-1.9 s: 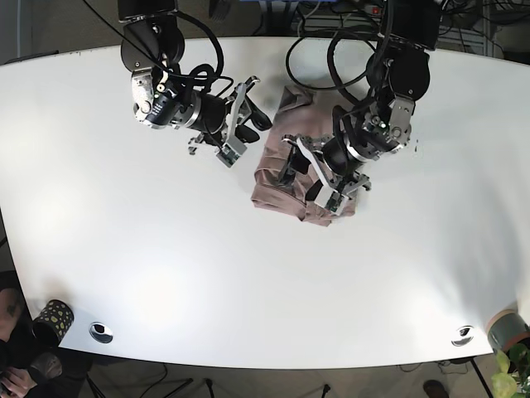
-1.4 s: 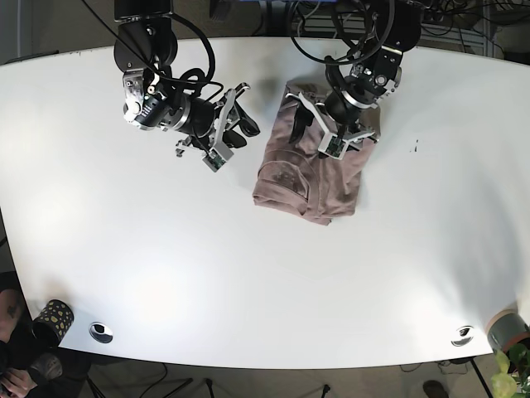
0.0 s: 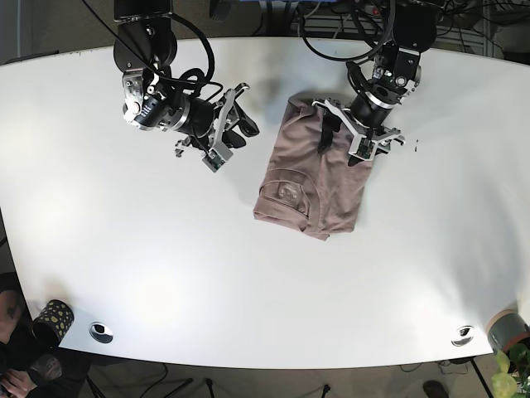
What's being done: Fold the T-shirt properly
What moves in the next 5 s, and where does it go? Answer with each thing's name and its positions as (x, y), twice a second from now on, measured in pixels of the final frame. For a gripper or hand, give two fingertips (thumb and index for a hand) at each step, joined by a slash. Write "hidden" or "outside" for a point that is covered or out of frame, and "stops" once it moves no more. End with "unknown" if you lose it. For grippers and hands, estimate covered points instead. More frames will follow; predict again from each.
pink folded T-shirt: (316, 167) (315, 169) (314, 172) (386, 185) (466, 172) (491, 162) (496, 163) (501, 164) (511, 155) (521, 147) (523, 145)
grey T-shirt: hidden hidden hidden hidden hidden hidden hidden hidden hidden (352, 391) (317, 388)
robot's left gripper: (351, 163)/(326, 152) (338, 205)/(311, 193) (323, 197)/(299, 186) (397, 198)/(373, 190) (484, 185)/(462, 178) (513, 198)/(490, 192) (503, 171)/(479, 170) (510, 151)/(490, 152) outside/(528, 132) outside/(521, 169) (487, 188)/(461, 185)
robot's right gripper: (251, 135)/(239, 144) (246, 141)/(234, 150) (244, 148)/(232, 157) (234, 152)/(222, 161) (229, 161)/(217, 170) (230, 161)/(217, 171) (229, 161)/(217, 171) (225, 161)/(212, 170) (225, 160)/(212, 169) (207, 171)/(194, 179) (175, 205)/(161, 213)

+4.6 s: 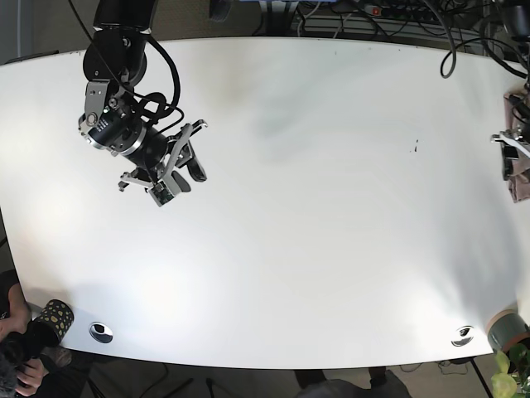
grey T-shirt: (352, 391) (308, 387) (328, 337) (348, 286) (313, 238) (300, 236) (286, 224) (273, 208) (272, 192) (274, 207) (275, 213)
hand on the left: outside outside outside (162, 303)/(152, 279) (191, 228)/(191, 195) (148, 143)/(143, 128) (155, 144)/(137, 125) (179, 186)/(148, 158) (196, 289)/(160, 262) (207, 328)/(170, 312) (220, 370)/(202, 362)
hand on the right: outside outside outside outside (349, 328)/(357, 305) (375, 316)/(400, 298) (385, 302)/(412, 283) (387, 294)/(412, 273) (380, 316)/(400, 296) (393, 325)/(414, 319) (407, 327)/(424, 330)
robot's left gripper: outside/(509, 172) (464, 190)/(437, 186) (385, 172)/(356, 166) (381, 98)/(351, 91) (366, 39)/(335, 32) (368, 41)/(337, 35) (370, 62)/(340, 56) (376, 77)/(335, 69) (379, 94)/(339, 86) (415, 118)/(375, 113) (418, 126)/(377, 121)
robot's right gripper: (200, 178)/(186, 186) (168, 204)/(154, 211) (149, 178)/(136, 184) (144, 116)/(130, 121) (142, 45)/(128, 49) (143, 55)/(129, 60) (145, 80)/(131, 85) (134, 106)/(109, 112) (131, 92)/(111, 93) (143, 66)/(124, 66) (158, 65)/(141, 63)

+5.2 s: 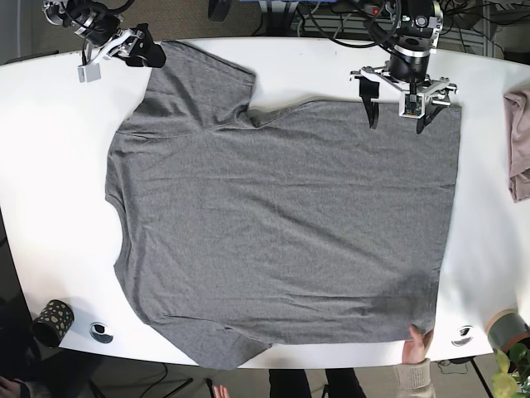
pink folded T-shirt: (523, 145) (523, 145) (523, 145) (522, 142) (521, 141) (515, 234) hidden hidden hidden hidden hidden
grey T-shirt: (275, 213) (275, 213) (275, 213) (275, 213) (275, 213) (275, 213) (275, 213) (275, 213) (275, 207) (274, 196) (273, 186)
hand on the left: (226, 390)/(221, 385) outside (368, 377)/(364, 363) outside outside outside outside outside outside outside outside
hand on the right: (412, 327)/(426, 331) (429, 342)/(443, 335) (412, 374)/(421, 361) (487, 223)/(502, 219) (517, 163)/(528, 154) (491, 260)/(518, 253) outside outside outside outside outside
robot's left gripper: (418, 126)/(378, 121) (419, 125)/(378, 120) (419, 124)/(379, 119) (419, 125)/(378, 119) (455, 119)/(415, 127) (473, 97)/(442, 108) (468, 102)/(441, 114) (448, 115)/(437, 120) (456, 119)/(456, 119) (463, 117)/(462, 117) (455, 80)/(454, 80)
robot's right gripper: (157, 65)/(141, 63) (179, 64)/(163, 63) (185, 65)/(171, 62) (181, 65)/(180, 64) (176, 64)/(176, 64) (176, 65)/(175, 65) (175, 66)/(174, 66) (175, 66)/(174, 66) (165, 80)/(164, 80) (166, 63)/(166, 63) (152, 32)/(151, 32)

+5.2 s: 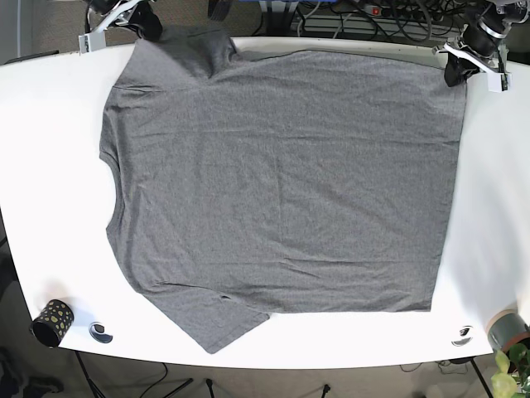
grey T-shirt: (273, 182) (272, 195) (271, 211) (269, 227) stops
robot's left gripper: (454, 80)/(453, 80) (442, 150)/(441, 149) (439, 184)/(438, 184) (436, 211)/(436, 211) (444, 220)/(444, 220) (438, 229)/(438, 229) (447, 229)/(418, 230) (455, 208)/(422, 203) (456, 188)/(423, 182) (447, 184)/(434, 182) (441, 176)/(440, 176)
robot's right gripper: (153, 38)/(153, 38) (149, 96)/(148, 96) (127, 146)/(126, 146) (131, 191)/(130, 191) (139, 207)/(139, 207) (138, 217)/(137, 217) (140, 220)/(113, 219) (133, 177)/(106, 183) (133, 146)/(105, 153) (132, 140)/(116, 143) (123, 141)/(122, 142)

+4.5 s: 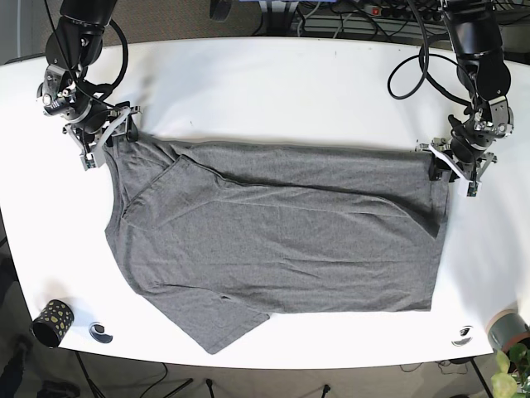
grey T-shirt: (269, 232) (270, 228) (272, 217) (276, 210) (278, 208) (278, 208) (280, 200) (282, 190) (284, 179) stops
robot's left gripper: (447, 184)/(434, 182) (441, 176)/(440, 176) (445, 165)/(443, 164) (445, 150)/(444, 150) (451, 149)/(449, 149) (450, 149)/(449, 149) (450, 146)/(448, 146) (453, 134)/(452, 133) (456, 110)/(454, 109) (469, 118)/(441, 104) (470, 147)/(436, 131)
robot's right gripper: (132, 140)/(116, 143) (123, 141)/(122, 142) (108, 142)/(95, 145) (100, 135)/(86, 138) (118, 135)/(90, 143) (124, 133)/(106, 136) (104, 135)/(98, 136) (104, 120)/(98, 121) (97, 80)/(91, 82) (121, 93)/(87, 101) (130, 105)/(96, 115)

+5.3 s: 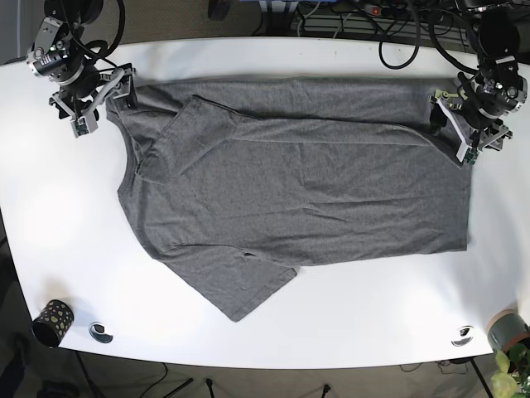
robot's left gripper: (468, 153)/(436, 139) (478, 182)/(446, 172) (491, 180)/(458, 172) (478, 158)/(446, 149) (453, 147)/(421, 135) (456, 146)/(424, 135) (456, 146)/(424, 135) (458, 147)/(427, 135) (461, 148)/(429, 136) (476, 136)/(444, 127) (486, 117)/(455, 108)
robot's right gripper: (131, 109)/(97, 118) (129, 126)/(95, 135) (169, 117)/(136, 127) (188, 118)/(158, 125) (202, 115)/(177, 123) (185, 127)/(184, 127) (177, 152)/(176, 152) (173, 179)/(172, 179) (164, 173)/(133, 182) (127, 124)/(95, 133) (129, 99)/(93, 107)

